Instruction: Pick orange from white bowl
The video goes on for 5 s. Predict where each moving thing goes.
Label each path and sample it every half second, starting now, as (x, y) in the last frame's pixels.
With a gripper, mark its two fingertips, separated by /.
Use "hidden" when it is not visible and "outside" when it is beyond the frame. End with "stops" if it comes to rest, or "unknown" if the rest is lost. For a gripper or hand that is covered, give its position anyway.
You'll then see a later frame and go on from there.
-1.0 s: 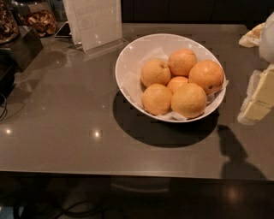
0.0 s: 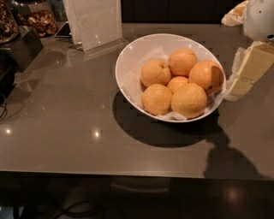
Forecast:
robot gripper: (222, 21)/(228, 98) (225, 23)/(229, 97) (238, 27)/(235, 94) (232, 33)/(229, 93) (227, 35)/(224, 94) (221, 42)/(219, 93) (214, 48)/(213, 91) (210, 52)/(209, 91) (209, 51)/(209, 93) (207, 54)/(209, 95) (205, 59)/(208, 98)

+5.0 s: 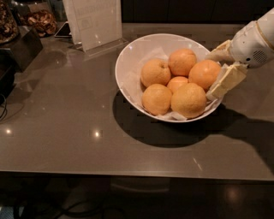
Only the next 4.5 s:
large orange: (205, 77) (206, 77) (208, 74) (211, 69) (214, 64) (218, 60) (218, 68) (208, 81) (197, 94) (187, 104)
robot gripper: (205, 59)/(208, 98) (204, 65)/(209, 101) (205, 64)/(210, 98) (207, 59)/(211, 91) (209, 54)/(211, 84) (214, 50)/(213, 81) (213, 59)/(211, 89) (204, 70)/(201, 102) (194, 82)/(191, 115) (183, 92)/(180, 127)

